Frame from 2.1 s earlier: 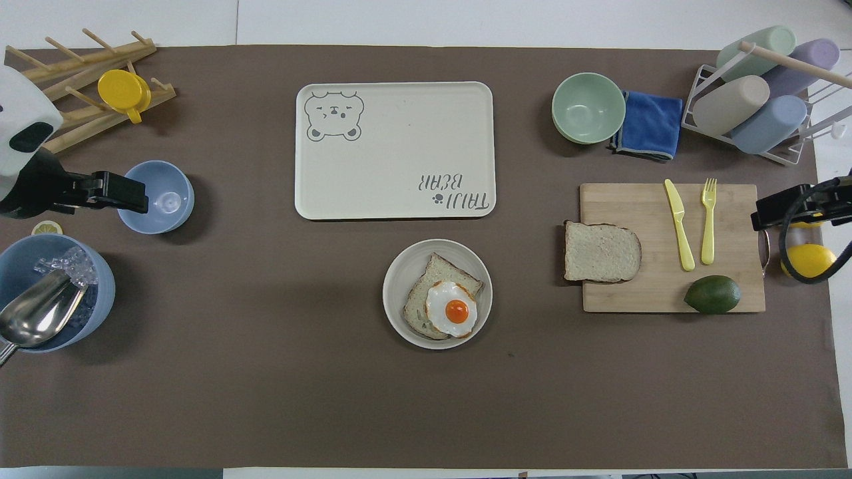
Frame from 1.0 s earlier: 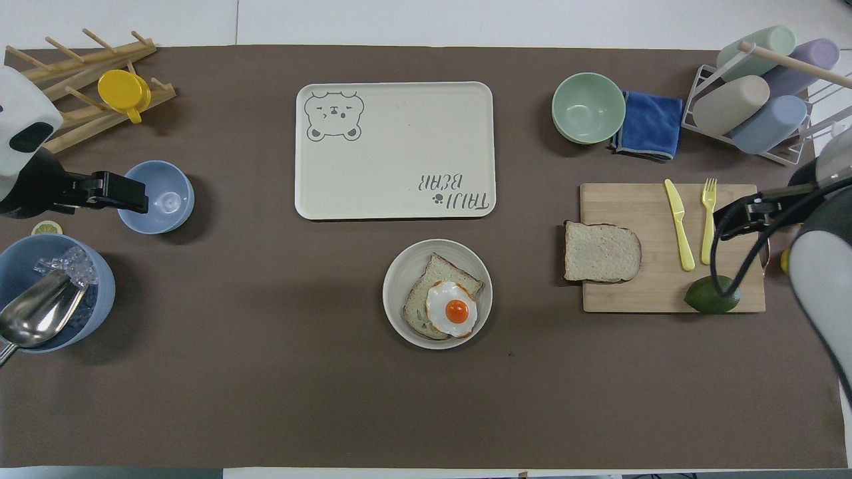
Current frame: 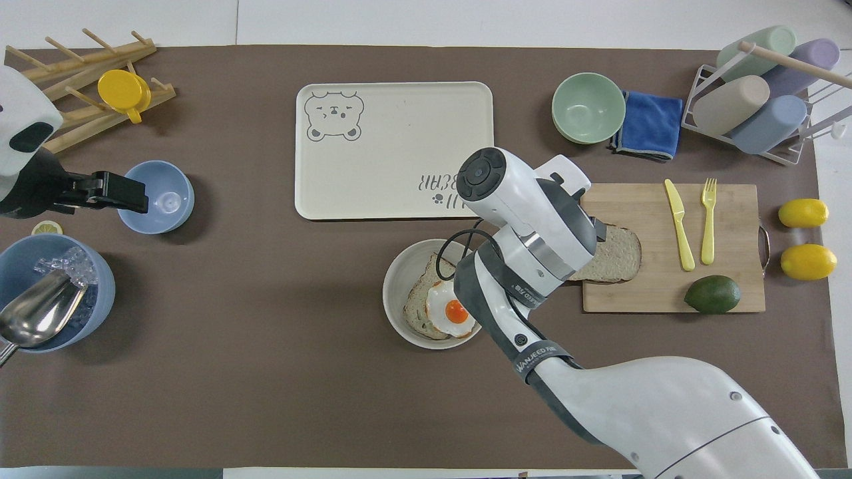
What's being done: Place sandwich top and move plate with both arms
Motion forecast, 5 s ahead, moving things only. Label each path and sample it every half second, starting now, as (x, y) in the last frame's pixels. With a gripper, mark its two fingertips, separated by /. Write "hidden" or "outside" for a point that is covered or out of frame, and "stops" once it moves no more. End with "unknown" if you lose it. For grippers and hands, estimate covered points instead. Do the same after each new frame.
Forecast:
plain bread slice: (602, 251) (602, 251) (606, 252) (597, 265) (577, 286) (521, 289) (466, 286) (454, 283) stops
robot's right gripper: (592, 239)/(544, 238) (598, 250)/(551, 249) (599, 261)/(561, 261) (580, 264)/(574, 264) (559, 299)/(555, 300) (505, 307)/(501, 307) (454, 302)/(450, 303) (446, 299)/(441, 300) (439, 299)/(435, 300) (432, 303)/(406, 305) (460, 267)/(405, 264)

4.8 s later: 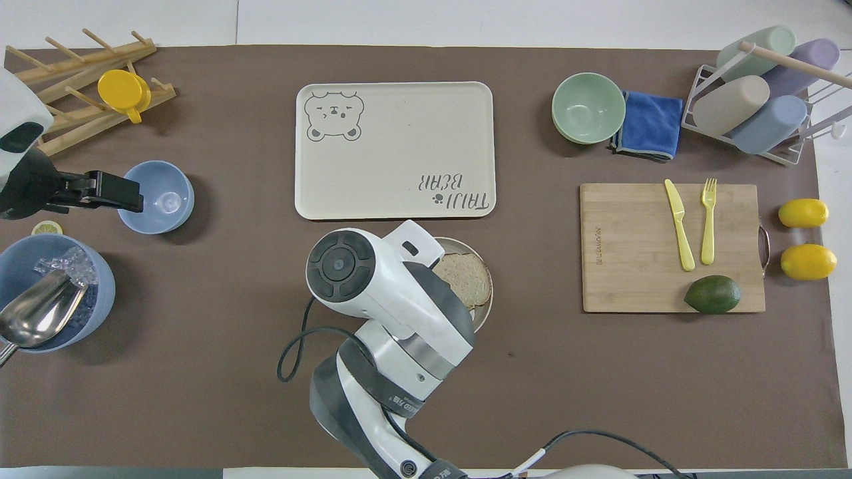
plain bread slice: (449, 285) (449, 285) (449, 285) (449, 285) (449, 285) (449, 285) (449, 285) (449, 285) (451, 285) (453, 286) (444, 266)
round white plate: (437, 293) (437, 293) (437, 293) (437, 293) (437, 293) (437, 293) (437, 293) (437, 293) (440, 293) (440, 293) (429, 275)
bread slice with fried egg: (443, 298) (443, 298) (443, 298) (443, 298) (443, 298) (443, 298) (443, 298) (443, 298) (445, 298) (444, 299) (432, 282)
robot's left gripper: (135, 201)/(64, 203) (167, 192)/(104, 195) (276, 187)/(224, 189) (341, 213)/(293, 212) (371, 262)/(325, 257) (392, 280)/(353, 284) (392, 286)/(363, 291) (395, 294)/(376, 297) (396, 300)/(385, 301) (392, 300)/(390, 300) (374, 279)/(373, 280)
robot's right gripper: (432, 295)/(382, 296) (589, 225)/(526, 223) (714, 243)/(644, 238) (799, 264)/(727, 256) (806, 263)/(735, 254) (804, 252)/(732, 245) (801, 235)/(728, 235) (815, 231)/(741, 229) stops

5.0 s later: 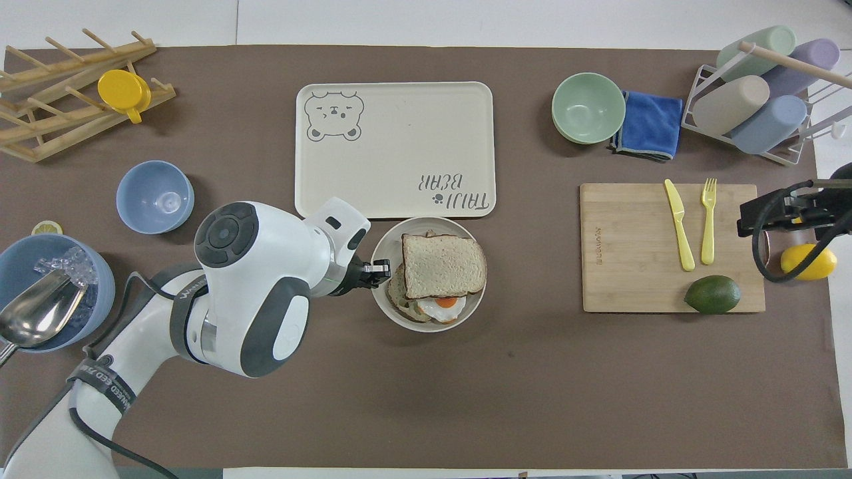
plain bread slice: (443, 265) (414, 199) (394, 143) (381, 127) stops
round white plate: (429, 274) (402, 209) (384, 154) (373, 137) stops
bread slice with fried egg: (431, 281) (406, 217) (389, 162) (378, 144) stops
robot's left gripper: (374, 278)/(372, 278) (342, 217)/(340, 217) (332, 166)/(331, 167) (326, 150)/(325, 151) (324, 145)/(305, 151) (263, 116)/(216, 132) (181, 145)/(122, 159) (162, 241)/(95, 249) (150, 209)/(80, 211) (134, 204)/(63, 208) (125, 192)/(54, 194)

